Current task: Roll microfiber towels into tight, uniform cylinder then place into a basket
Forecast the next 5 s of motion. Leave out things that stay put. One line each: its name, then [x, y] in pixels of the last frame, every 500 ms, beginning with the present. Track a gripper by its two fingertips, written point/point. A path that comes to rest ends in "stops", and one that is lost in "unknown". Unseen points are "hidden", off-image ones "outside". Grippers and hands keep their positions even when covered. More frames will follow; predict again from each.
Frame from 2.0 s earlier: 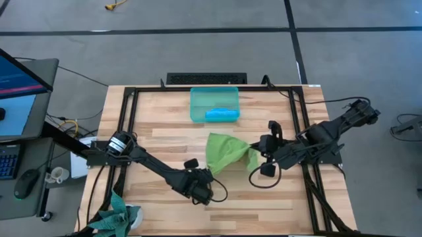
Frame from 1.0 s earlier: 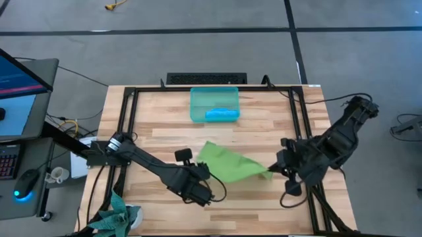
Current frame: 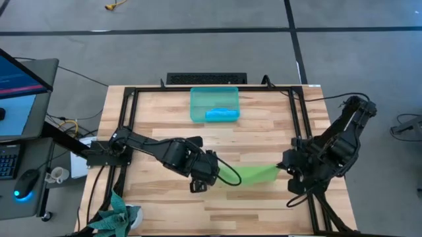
green microfiber towel: [244, 174] [242, 161] [235, 130] [230, 145] [224, 172] [222, 175] [221, 174] [220, 172] stops
robot's left gripper: [204, 165]/[204, 165] [203, 152]/[203, 152] [200, 120]/[200, 120] [186, 158]/[186, 158] [181, 195]/[181, 195] [180, 202]/[180, 202] [185, 173]/[185, 173] [188, 163]/[188, 163] [187, 162]/[188, 164] [183, 161]/[185, 166] [198, 165]/[199, 170]
robot's right gripper: [277, 167]/[277, 166] [275, 149]/[276, 149] [273, 118]/[273, 117] [271, 151]/[271, 151] [265, 193]/[266, 193] [263, 201]/[263, 201] [261, 172]/[261, 171] [260, 162]/[260, 162] [258, 160]/[258, 160] [258, 158]/[258, 158] [257, 162]/[260, 157]

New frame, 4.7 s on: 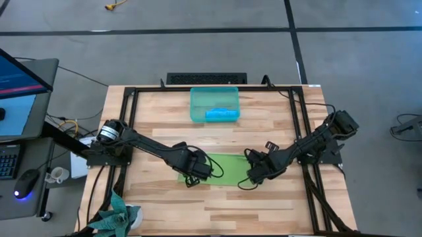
robot's left gripper: [187, 162]/[189, 167] [203, 166]/[204, 171] [205, 168]/[206, 173] [216, 168]/[217, 173] [212, 166]/[214, 170] [204, 165]/[207, 168] [204, 169]/[206, 172] [212, 177]/[213, 182] [230, 160]/[231, 164] [228, 158]/[229, 162] [215, 155]/[218, 157]
robot's right gripper: [258, 161]/[259, 159] [258, 161]/[261, 156] [261, 169]/[264, 163] [251, 178]/[254, 172] [250, 178]/[252, 173] [252, 176]/[254, 171] [252, 161]/[255, 157] [252, 148]/[254, 144] [254, 145]/[256, 141] [260, 150]/[262, 146] [260, 150]/[262, 146]

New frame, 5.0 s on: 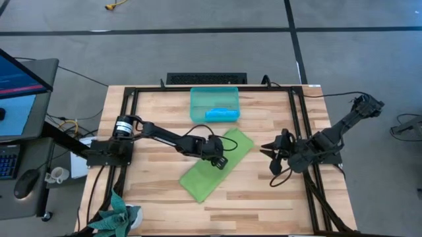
robot's left gripper: [215, 155]/[218, 157] [210, 158]/[213, 161] [202, 175]/[204, 179] [203, 185]/[205, 189] [215, 180]/[217, 183] [226, 183]/[227, 187] [223, 178]/[224, 183] [220, 176]/[222, 181] [216, 171]/[218, 176] [215, 166]/[217, 171] [216, 166]/[217, 171]
robot's right gripper: [260, 150]/[262, 146] [258, 150]/[260, 146] [258, 149]/[260, 145] [258, 149]/[260, 145] [258, 149]/[260, 145] [258, 150]/[260, 145] [257, 153]/[259, 149] [251, 169]/[252, 164] [235, 183]/[236, 178] stops

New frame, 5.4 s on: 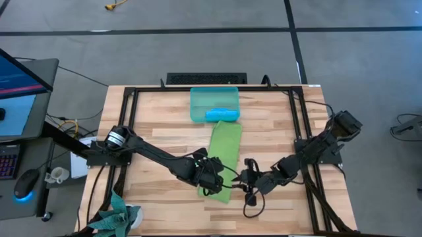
green microfiber towel: [222, 161] [222, 162] [224, 164] [232, 170] stops
robot's left gripper: [216, 165]/[218, 170] [215, 165]/[217, 170] [213, 167]/[215, 172] [213, 167]/[215, 172] [217, 171]/[219, 176] [234, 197]/[233, 203] [231, 197]/[230, 203] [226, 197]/[226, 203] [224, 193]/[224, 200] [225, 195]/[225, 204] [223, 205]/[221, 213]
robot's right gripper: [232, 186]/[232, 181] [225, 198]/[225, 193] [229, 201]/[228, 196] [248, 208]/[247, 203] [253, 203]/[252, 197] [266, 208]/[265, 202] [267, 213]/[266, 206] [265, 206]/[264, 200] [265, 211]/[263, 204] [262, 212]/[261, 203] [254, 211]/[253, 203]

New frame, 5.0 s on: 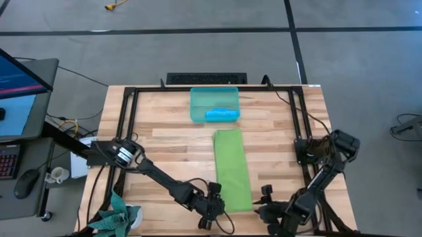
green microfiber towel: [233, 171] [233, 171] [233, 171] [233, 172] [232, 177] [232, 182] [232, 187] [232, 181] stops
robot's left gripper: [223, 204]/[221, 212] [224, 207]/[222, 215] [225, 204]/[223, 212] [225, 202]/[224, 207] [226, 207]/[226, 207] [222, 219]/[222, 219] [218, 219]/[218, 219] [217, 185]/[217, 185] [219, 167]/[219, 167] [220, 170]/[220, 170] [220, 170]/[221, 172]
robot's right gripper: [254, 211]/[253, 203] [252, 212]/[250, 205] [250, 212]/[248, 205] [251, 211]/[249, 204] [250, 208]/[250, 207] [250, 221]/[250, 221] [250, 231]/[250, 231] [248, 186]/[248, 186] [248, 171]/[248, 170] stops

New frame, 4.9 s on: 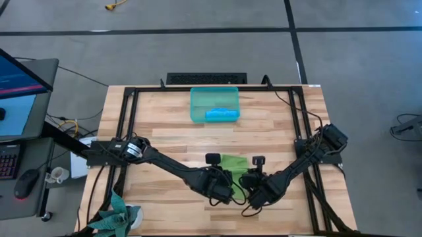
robot's left gripper: [221, 170]/[221, 171] [220, 172]/[220, 177] [219, 181]/[219, 186] [218, 186]/[217, 191] [236, 188]/[235, 193] [237, 191]/[237, 196] [234, 192]/[234, 196] [236, 196]/[236, 201] [236, 198]/[235, 202] [232, 192]/[231, 197] [225, 185]/[224, 190]
robot's right gripper: [248, 171]/[248, 170] [248, 170]/[248, 169] [250, 171]/[251, 166] [264, 172]/[265, 166] [252, 180]/[253, 174] [247, 173]/[248, 170] [248, 170]/[248, 170] [247, 169]/[248, 167] [250, 171]/[250, 170] [254, 184]/[254, 183] [254, 189]/[254, 188]

